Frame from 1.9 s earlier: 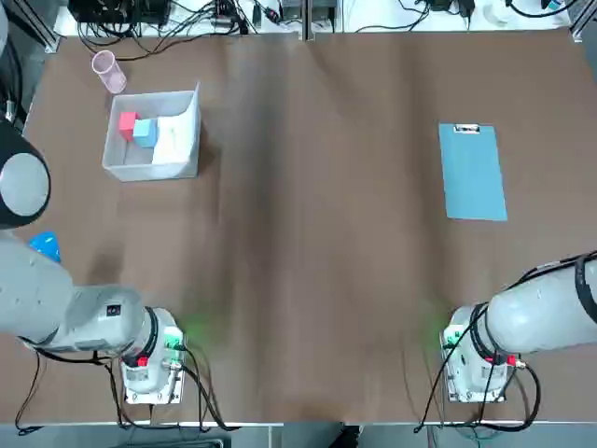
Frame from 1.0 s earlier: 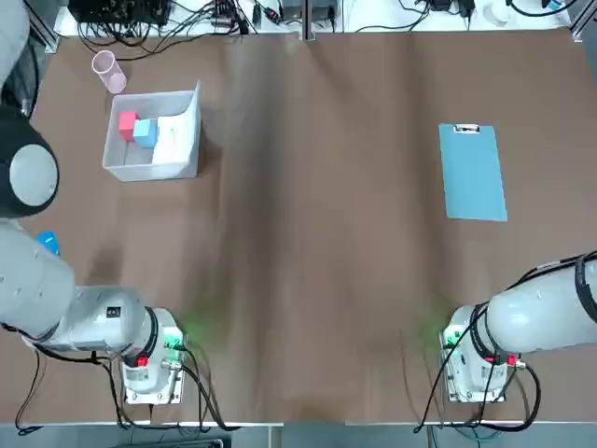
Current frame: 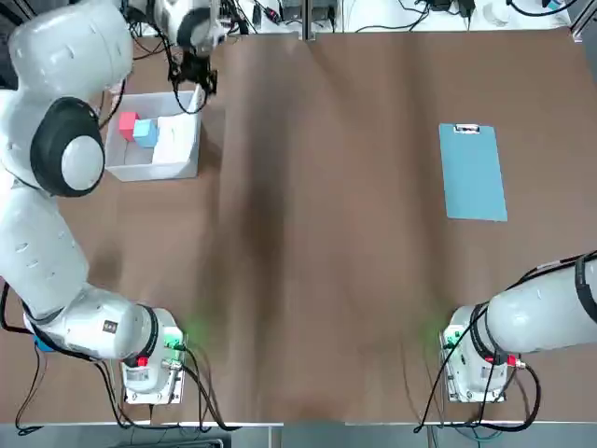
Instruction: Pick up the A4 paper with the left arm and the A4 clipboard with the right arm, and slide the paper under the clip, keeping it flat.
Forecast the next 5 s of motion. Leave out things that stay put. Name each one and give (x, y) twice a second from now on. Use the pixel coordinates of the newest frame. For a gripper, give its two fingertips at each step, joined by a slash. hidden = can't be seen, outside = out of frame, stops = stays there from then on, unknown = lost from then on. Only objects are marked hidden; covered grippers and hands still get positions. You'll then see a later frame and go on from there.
white paper sheet: (181, 133) (181, 133) (181, 133) (181, 133) (176, 130) (167, 119) (168, 104) (187, 84) (193, 74) (194, 72) (195, 69)
left gripper: (176, 96)/(206, 101) (181, 114)/(205, 120) (184, 125)/(202, 131) (187, 125)/(197, 129) (183, 116)/(186, 117) (167, 90)/(171, 91) (162, 65)/(166, 66) (176, 49)/(180, 49) (186, 49)/(189, 49) stops
right gripper: outside outside (494, 55)/(517, 78) (480, 91)/(493, 116) (470, 111)/(477, 133) (464, 121)/(469, 138) (463, 127)/(465, 139) stops

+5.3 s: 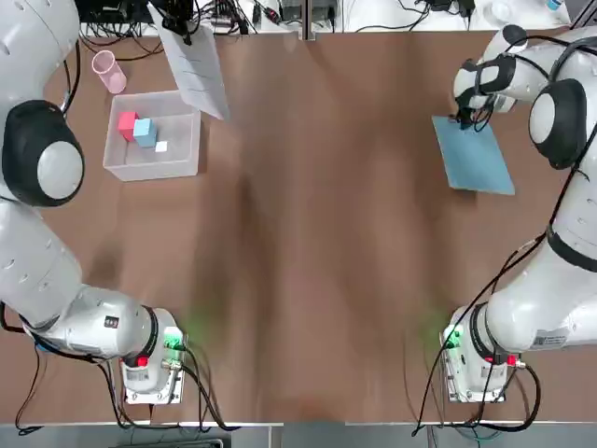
white paper sheet: (195, 67) (196, 65) (196, 63) (197, 62) (198, 62) (198, 62) (199, 63) (199, 63) (200, 63) (222, 72) (258, 85)
blue clipboard: (473, 155) (425, 157) (377, 159) (329, 161) (316, 169) (303, 176) (300, 180) (307, 174) (310, 170) stops
left gripper: (187, 44)/(190, 44) (187, 42)/(191, 42) (187, 41)/(191, 41) (188, 39)/(191, 39) (188, 40)/(192, 40) (189, 40)/(193, 40) (189, 40)/(193, 40) (189, 40)/(193, 40) (190, 40)/(194, 40) (214, 49)/(218, 49) (253, 65)/(257, 65)
right gripper: (460, 122)/(463, 129) (415, 122)/(418, 128) (370, 122)/(373, 128) (326, 121)/(328, 128) (312, 128)/(315, 135) (299, 135)/(302, 142) (296, 138)/(299, 144) (301, 130)/(305, 141) (314, 102)/(318, 121) (350, 71)/(362, 90) (400, 47)/(423, 60)

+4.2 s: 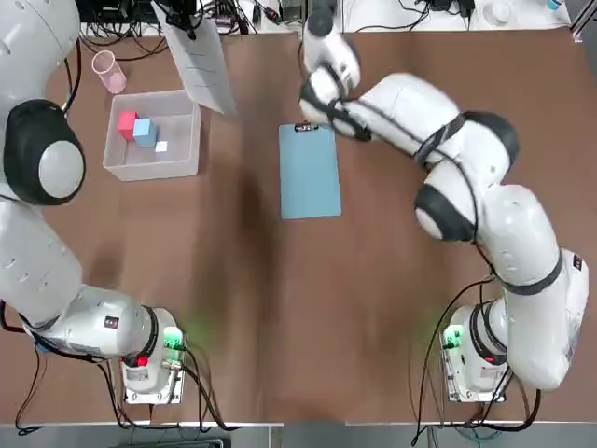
white paper sheet: (201, 63) (236, 77) (272, 91) (294, 105) (303, 118) (306, 130) (305, 134) (302, 132) (306, 133) (308, 135) (310, 137)
left gripper: (191, 39)/(195, 39) (230, 56)/(233, 56) (268, 72)/(272, 72) (292, 92)/(296, 92) (303, 112)/(307, 112) (307, 128)/(311, 128) (307, 133)/(311, 133) (304, 128)/(308, 128) (309, 128)/(312, 128) (311, 130)/(315, 130) (312, 132)/(316, 132)
right gripper: (320, 86)/(326, 108) (370, 62)/(387, 78) (420, 38)/(448, 48) outside outside outside outside outside outside outside outside

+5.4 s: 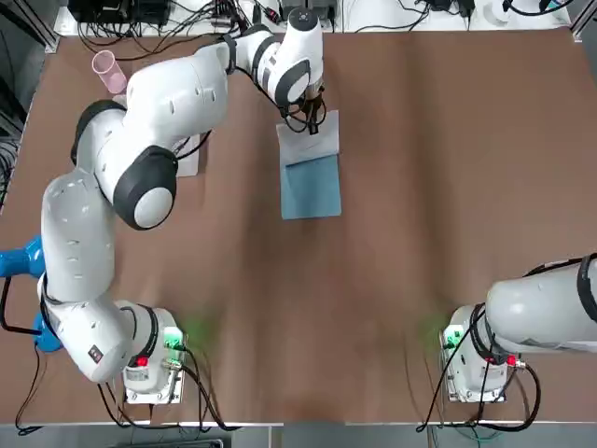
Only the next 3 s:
white paper sheet: (310, 138) (311, 152) (312, 165) (312, 176) stops
left gripper: (312, 133)/(316, 133) (310, 135)/(315, 137) (309, 137)/(313, 140) (300, 131)/(306, 135) (268, 92)/(275, 98) outside outside

